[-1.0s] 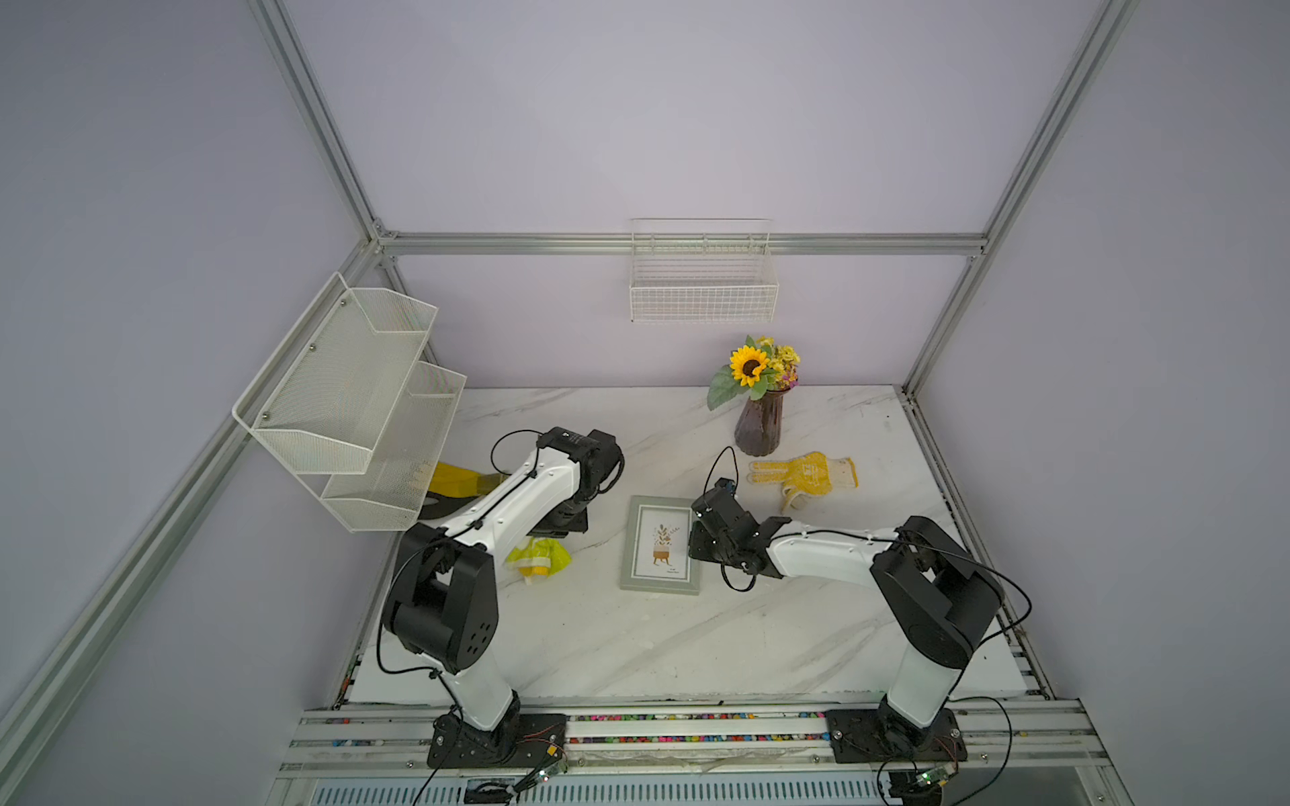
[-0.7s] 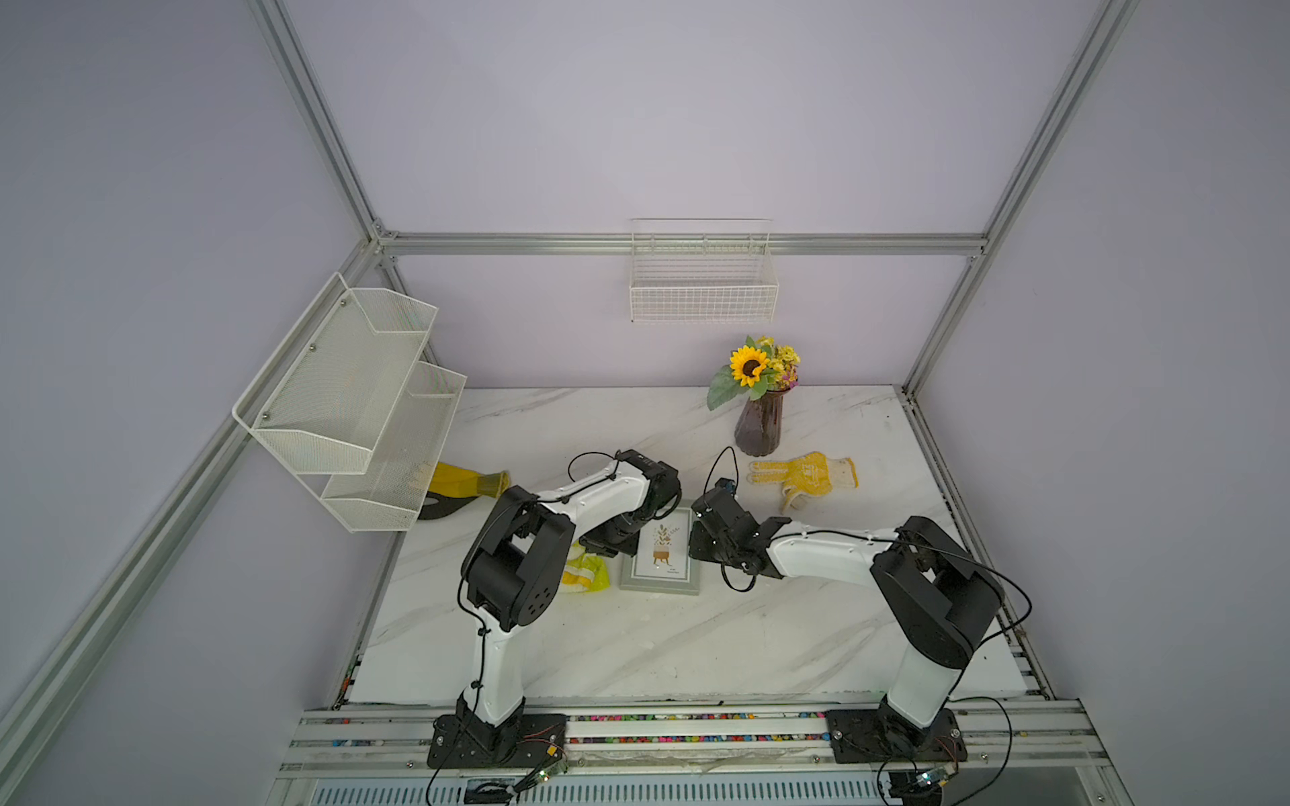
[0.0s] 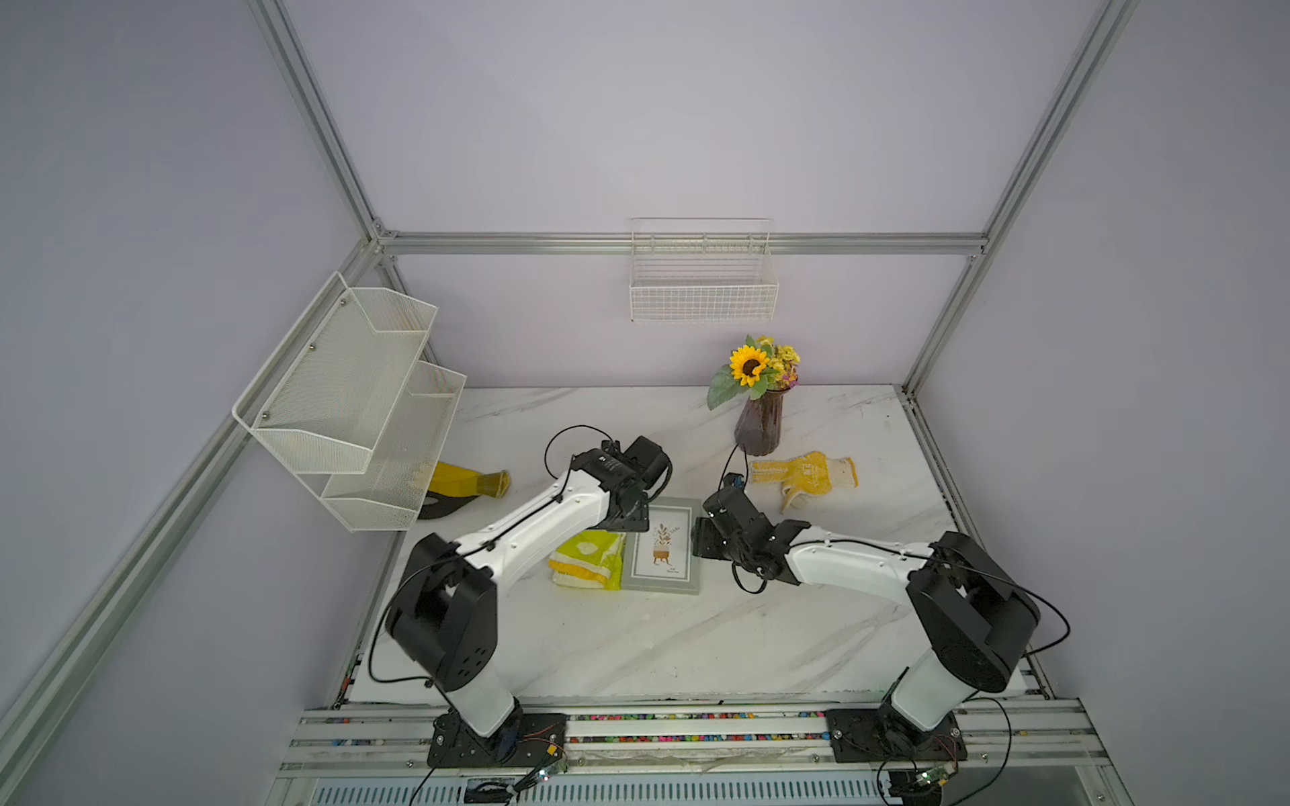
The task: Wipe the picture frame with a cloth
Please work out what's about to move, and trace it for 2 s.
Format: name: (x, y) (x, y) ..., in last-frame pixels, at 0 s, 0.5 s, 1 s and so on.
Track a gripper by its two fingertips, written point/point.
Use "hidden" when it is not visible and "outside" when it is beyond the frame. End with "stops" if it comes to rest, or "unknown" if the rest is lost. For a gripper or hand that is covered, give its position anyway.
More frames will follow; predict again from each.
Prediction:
robot's left gripper: (581, 520)/(628, 515) (471, 530)/(520, 494) (473, 512)/(524, 494) (490, 503)/(540, 495) (487, 497)/(536, 487)
robot's right gripper: (692, 533)/(721, 536) (756, 498)/(797, 498) (852, 461)/(904, 475) (846, 478)/(892, 485) (841, 468)/(888, 472)

